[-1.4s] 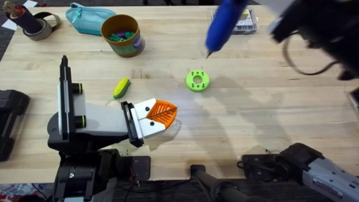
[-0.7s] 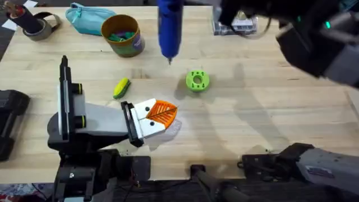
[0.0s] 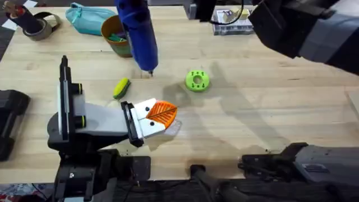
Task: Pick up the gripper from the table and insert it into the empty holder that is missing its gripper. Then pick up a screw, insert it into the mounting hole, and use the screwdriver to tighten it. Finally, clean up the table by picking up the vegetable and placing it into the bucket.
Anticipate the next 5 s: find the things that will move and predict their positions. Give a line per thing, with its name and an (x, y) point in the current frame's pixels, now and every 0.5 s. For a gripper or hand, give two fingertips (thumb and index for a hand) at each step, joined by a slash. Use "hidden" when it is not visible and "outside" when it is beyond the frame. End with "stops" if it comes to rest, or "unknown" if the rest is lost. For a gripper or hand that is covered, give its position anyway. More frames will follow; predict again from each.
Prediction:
blue electric screwdriver: (135, 16) (131, 24) (127, 32) (125, 39) (127, 44) (122, 45) (120, 44) (122, 48) (123, 52) (123, 55) (123, 55)
right gripper: outside outside outside (110, 38)/(113, 10) (114, 50)/(116, 17) (108, 51)/(112, 18) (106, 50)/(110, 17) (108, 53)/(112, 20) (109, 57)/(113, 25) (110, 60)/(114, 29) (110, 60)/(114, 29)

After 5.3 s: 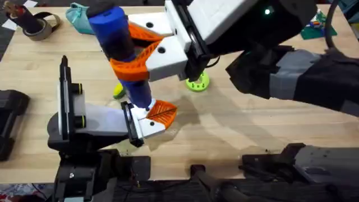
blue electric screwdriver: (123, 56) (123, 56) (123, 56) (123, 57) (124, 58) (125, 58) (125, 59) (125, 59) (125, 60) (142, 44) (160, 28)
right gripper: (110, 60)/(114, 30) (110, 61)/(114, 30) (110, 61)/(114, 31) (111, 62)/(114, 31) (111, 63)/(115, 33) (111, 63)/(115, 33) (112, 64)/(116, 34) (112, 65)/(116, 35) (112, 65)/(116, 35) (127, 41)/(134, 22) (142, 16)/(153, 8)

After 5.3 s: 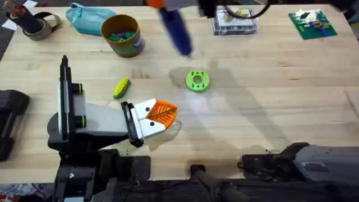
blue electric screwdriver: (170, 18) (207, 40) (243, 62) (251, 69) (249, 67) stops
left gripper: (177, 107)/(178, 109) (177, 107)/(178, 109) (177, 107)/(177, 109) (177, 107)/(177, 109) (177, 107)/(177, 109) (171, 95)/(182, 121) (153, 74)/(175, 98) (125, 71)/(153, 85) (95, 72)/(129, 76) stops
right gripper: (150, 2)/(164, 0) (189, 34)/(199, 26) (227, 67)/(235, 51) (237, 76)/(243, 58) (229, 77)/(237, 46) (230, 17)/(249, 9) outside outside (251, 29)/(286, 26) stops

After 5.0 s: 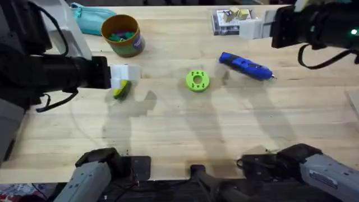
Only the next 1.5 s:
left gripper: (95, 72)/(129, 76) (100, 67)/(133, 69) (102, 65)/(134, 67) (101, 64)/(133, 66)
right gripper: (251, 30)/(286, 26) (255, 35)/(292, 31) (260, 42)/(296, 39) (264, 48)/(298, 46)
hand on the right: outside outside (242, 84)/(248, 74) (236, 69)/(249, 58)

